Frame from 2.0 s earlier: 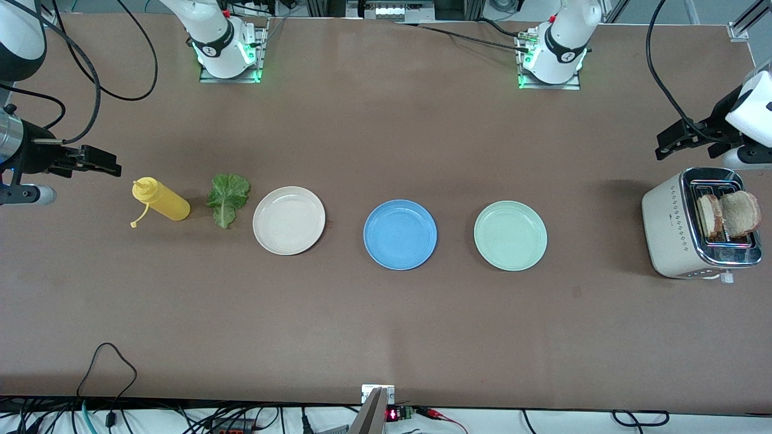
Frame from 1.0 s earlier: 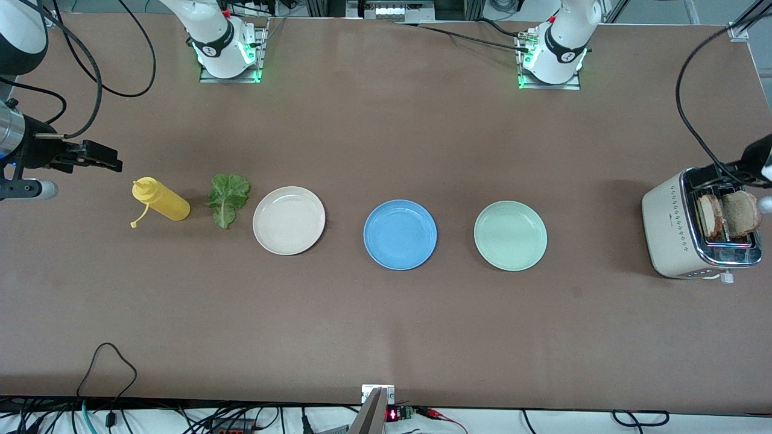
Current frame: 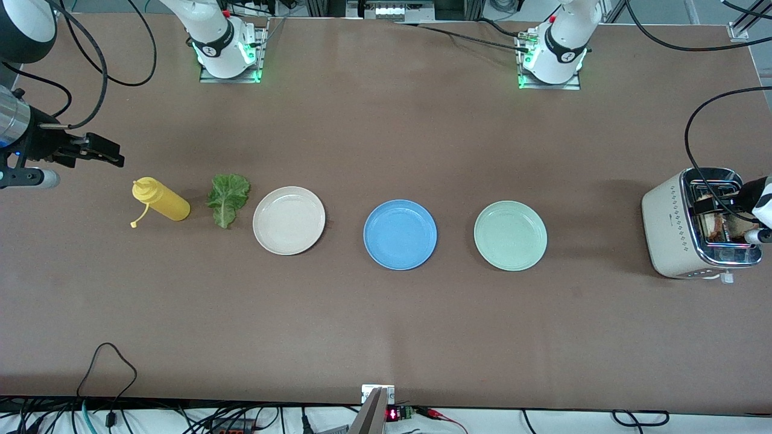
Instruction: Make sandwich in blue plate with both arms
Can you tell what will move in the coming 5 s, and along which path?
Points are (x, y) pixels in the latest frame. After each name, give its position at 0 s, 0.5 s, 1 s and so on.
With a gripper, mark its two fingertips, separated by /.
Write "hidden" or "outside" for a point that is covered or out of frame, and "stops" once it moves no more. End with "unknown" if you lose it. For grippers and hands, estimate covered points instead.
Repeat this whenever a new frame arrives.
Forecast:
bread slice: (707, 216) (712, 214) (731, 206) (660, 196) (544, 205) (446, 223) (402, 232) (390, 232) (391, 231) (399, 235) (403, 236)
robot's left gripper: (692, 212)/(723, 211) (705, 211)/(710, 210) (741, 198)/(746, 198) (679, 181)/(684, 181) (542, 199)/(546, 199) (437, 211)/(441, 211) (401, 219)/(404, 219) (392, 218)/(395, 219) (386, 218)/(398, 218) (411, 234)/(440, 230) (480, 244)/(516, 243)
robot's right gripper: (75, 163)/(120, 163) (75, 164)/(119, 163) (75, 164)/(119, 163) (75, 164)/(119, 163) (82, 166)/(126, 165) (107, 176)/(148, 175) (154, 194)/(191, 194) (195, 201)/(227, 199) (206, 213)/(237, 211) (206, 214)/(236, 213) (218, 215)/(227, 215)

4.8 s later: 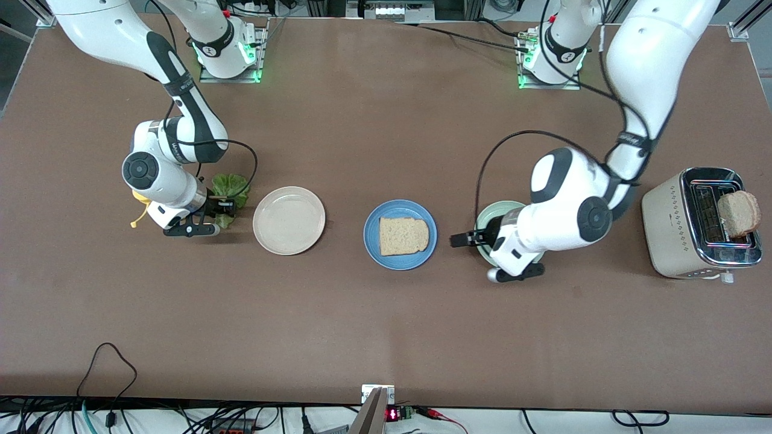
green lettuce leaf: (228, 199) (229, 199) (229, 200) (241, 191) (269, 187) (327, 194) (372, 209) (391, 215) (403, 226) (405, 234) (404, 235)
robot's left gripper: (451, 241)/(482, 237) (519, 249)/(558, 247) (589, 253)/(636, 252) (665, 217)/(714, 215) (646, 190)/(693, 190) (646, 188)/(693, 187) stops
robot's right gripper: (212, 215)/(231, 214) (220, 215)/(225, 215) (218, 216)/(219, 216) (207, 206)/(208, 206) (257, 201)/(258, 202) (313, 206)/(314, 207) (349, 220)/(350, 221) (368, 225)/(368, 226) (381, 234)/(381, 235) (382, 237)/(384, 240) (378, 228)/(388, 249)

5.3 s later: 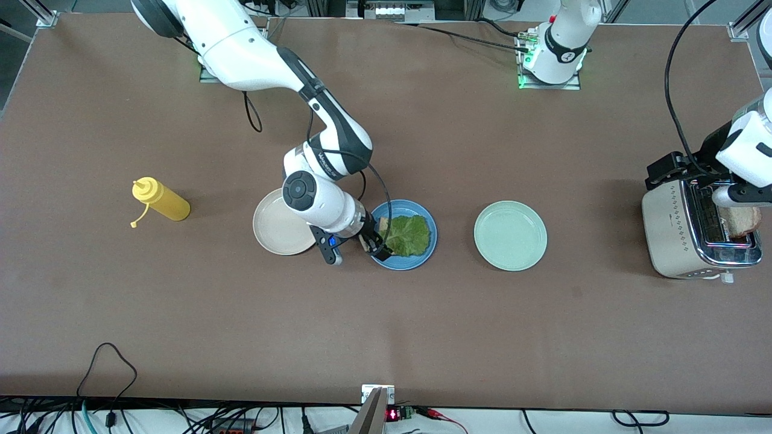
robot's right gripper: (372, 225)/(388, 251) (323, 223)/(348, 244) (258, 202)/(291, 213) (181, 178)/(217, 172) (106, 173)/(135, 150) (88, 182)/(105, 149) (109, 194)/(121, 161) (133, 207)/(144, 177) (145, 215)/(155, 185) (159, 219)/(167, 189) (171, 224)/(179, 194)

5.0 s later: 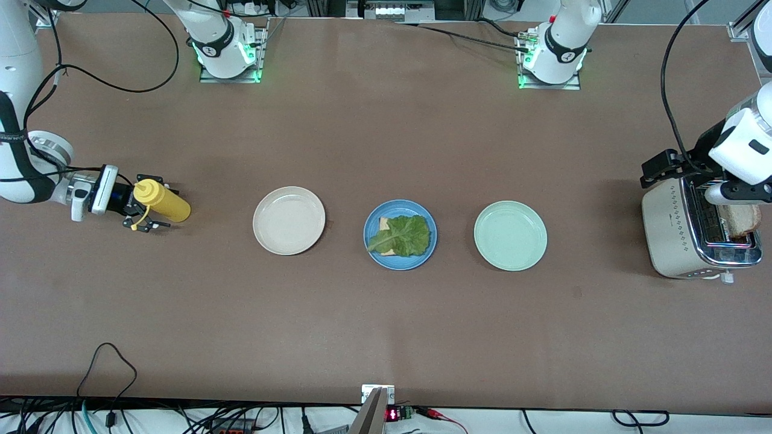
yellow mustard squeeze bottle: (163, 201) (164, 211) (182, 223) (221, 220) (283, 207) (320, 209) (335, 218) (318, 230) (251, 229) (156, 210) (135, 198)
robot's left gripper: (644, 183)/(692, 183) (644, 183)/(691, 183) (640, 180)/(689, 181) (641, 176)/(689, 176) (640, 172)/(689, 172) (643, 172)/(691, 172) (665, 176)/(713, 173) (695, 180)/(740, 173) (736, 198)/outside (747, 193)/outside (736, 198)/(764, 203)
robot's right gripper: (171, 224)/(179, 194) (177, 226)/(183, 206) (190, 243)/(195, 221) (216, 238)/(222, 215) (262, 225)/(269, 203) (301, 221)/(308, 201) (321, 232)/(327, 213) (311, 242)/(319, 223) (233, 244)/(242, 221) (152, 228)/(157, 204) (153, 216)/(156, 194)

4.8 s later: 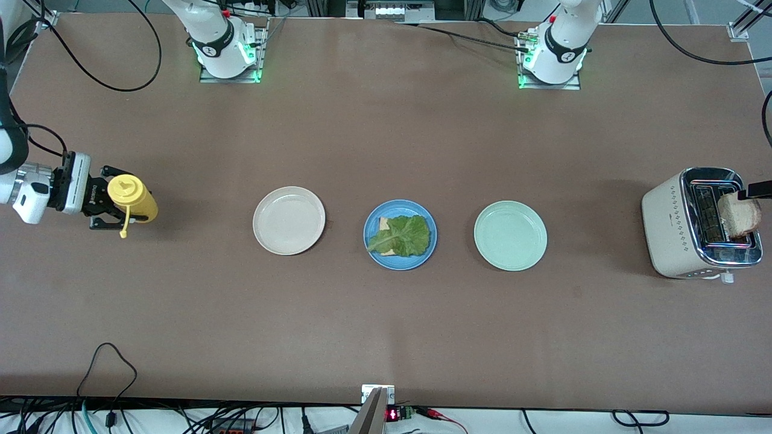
bread slice: (738, 213) (738, 213) (738, 213) (705, 206) (671, 198) (538, 223) (429, 226) (391, 223) (388, 224) (394, 227) (400, 230)
robot's left gripper: (742, 195)/outside (732, 201)/(752, 205) (740, 204)/(744, 205) outside (698, 176)/(702, 177) (539, 211)/(542, 212) (420, 213)/(423, 213) (392, 206)/(395, 207) (393, 207)/(395, 207) (398, 212)/(404, 213) (412, 224)/(428, 228)
robot's right gripper: (148, 218)/(151, 195) (156, 215)/(159, 194) (160, 218)/(163, 199) (152, 223)/(159, 195) (127, 224)/(136, 194) (73, 222)/(85, 188) (34, 205)/(53, 166) (63, 191)/(100, 163) (86, 177)/(131, 166) (72, 174)/(118, 166) (61, 161)/(107, 160)

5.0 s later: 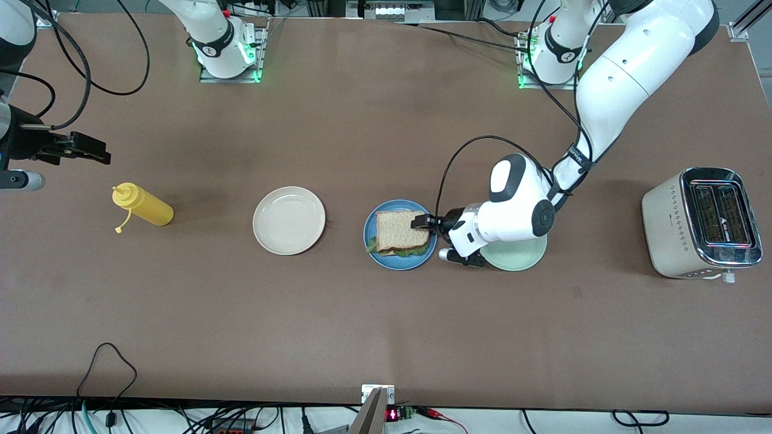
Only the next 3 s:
robot's left gripper: (412, 225)/(429, 229) (430, 241)/(455, 247) (491, 244)/(524, 255) (580, 258)/(620, 262) (668, 210)/(718, 208) (660, 172)/(711, 171) (648, 153)/(697, 152)

